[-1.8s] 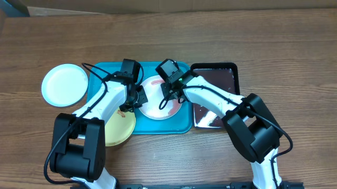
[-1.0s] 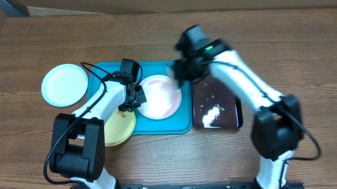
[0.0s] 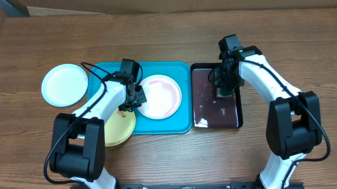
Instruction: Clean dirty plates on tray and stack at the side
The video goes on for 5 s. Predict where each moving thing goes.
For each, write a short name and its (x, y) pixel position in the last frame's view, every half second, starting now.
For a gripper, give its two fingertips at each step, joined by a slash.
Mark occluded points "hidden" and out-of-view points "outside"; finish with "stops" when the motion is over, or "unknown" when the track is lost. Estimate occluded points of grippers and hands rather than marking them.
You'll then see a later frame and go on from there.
pink plate: (159, 97) (159, 97) (159, 97) (159, 97) (157, 86) (158, 75) (178, 77) (201, 79) (211, 76) (212, 74) (214, 72)
robot's left gripper: (135, 104)/(137, 103) (133, 105)/(139, 103) (135, 105)/(138, 103) (137, 104)/(137, 104) (135, 90)/(135, 90) (133, 78)/(133, 78) (154, 73)/(154, 73) (181, 76)/(182, 76) (190, 75)/(190, 75) (190, 71)/(190, 71) (193, 72)/(193, 72)
robot's right gripper: (219, 85)/(228, 85) (227, 68)/(252, 71) (236, 68)/(260, 73) stops

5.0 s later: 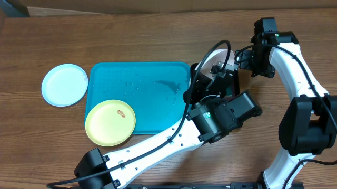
pink plate: (214, 72) (204, 81) (136, 60) (71, 74) (62, 83) (63, 85) stops
robot's left gripper: (194, 72)/(194, 72) (180, 75)/(180, 75) (108, 69)/(109, 69) (54, 95)/(54, 95) (45, 100)/(45, 99) (38, 102)/(44, 92) (55, 115)/(66, 92) (77, 128)/(88, 110) (91, 143)/(110, 121) (78, 147)/(97, 125) (85, 141)/(99, 127)

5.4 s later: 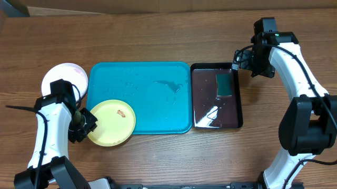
yellow plate: (110, 123) (111, 122) (112, 123) (112, 123) (121, 111) (137, 98) (152, 96) (156, 98) stops
robot's left gripper: (86, 137)/(92, 131) (89, 139)/(94, 135) (90, 140)/(94, 137) (93, 142)/(95, 140) (100, 124)/(100, 124) (116, 108)/(116, 108) (134, 105)/(134, 105) (133, 108)/(137, 106) stops
robot's right gripper: (236, 68)/(260, 73) (236, 68)/(260, 73) (236, 68)/(260, 73) (236, 68)/(260, 73) (236, 68)/(260, 73) (236, 68)/(260, 73) (236, 68)/(260, 73) (236, 68)/(260, 73) (236, 68)/(260, 73) (231, 64)/(253, 69) (219, 67)/(237, 67)

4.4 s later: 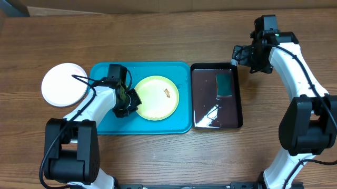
robot's right gripper: (233, 63)/(257, 68) (225, 66)/(242, 67) (215, 79)/(232, 78) (215, 84)/(231, 83) (216, 85)/(231, 85) (218, 86)/(230, 85) (218, 86)/(230, 85) (218, 86)/(230, 86) (222, 87)/(227, 87) (227, 82)/(227, 82) (225, 81)/(225, 81)

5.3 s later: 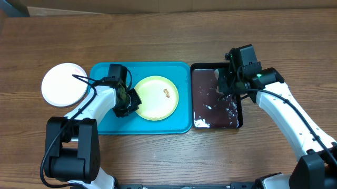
green sponge: (222, 81) (222, 81) (222, 81) (222, 82) (222, 82) (221, 79) (220, 81) (217, 86) (214, 91) (214, 91) (200, 86)
robot's right gripper: (225, 82)/(225, 82) (224, 82)/(225, 82) (225, 83)/(225, 83) (224, 83)/(225, 83) (225, 84)/(225, 84) (224, 80)/(224, 80) (225, 81)/(225, 81) (222, 85)/(222, 85) (216, 97)/(216, 97) (218, 92)/(218, 92) (216, 96)/(216, 96)

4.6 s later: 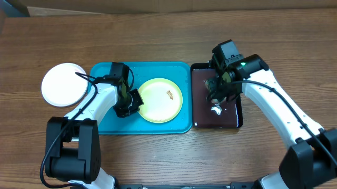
green sponge: (214, 90) (197, 85) (180, 80) (165, 85) (163, 88) (165, 90) (165, 94) (162, 94) (186, 84) (217, 86) (218, 92)
robot's right gripper: (218, 91)/(218, 91) (216, 93)/(216, 93) (194, 71)/(194, 71) (173, 85)/(173, 85) (173, 85)/(173, 85) (173, 87)/(173, 87) (169, 93)/(169, 93) (154, 107)/(154, 107) (197, 77)/(197, 77) (218, 87)/(218, 87) (210, 87)/(232, 86)

